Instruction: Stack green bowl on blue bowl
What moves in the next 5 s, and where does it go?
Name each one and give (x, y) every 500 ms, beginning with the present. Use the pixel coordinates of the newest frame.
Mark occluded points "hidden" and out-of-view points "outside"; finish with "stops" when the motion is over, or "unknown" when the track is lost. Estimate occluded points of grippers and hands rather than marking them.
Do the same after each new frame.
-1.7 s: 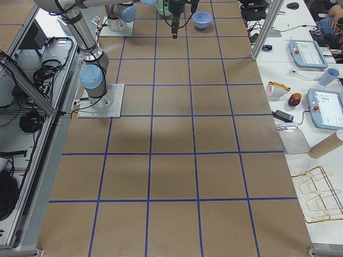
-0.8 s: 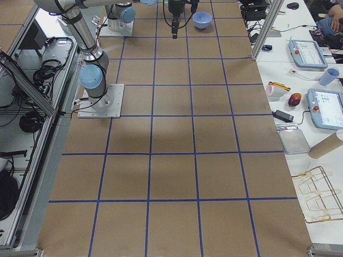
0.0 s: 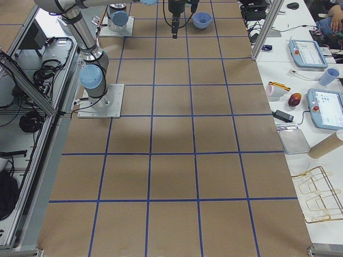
green bowl: hidden hidden (204, 6) (203, 7) (203, 9) (202, 11) (202, 13) stops

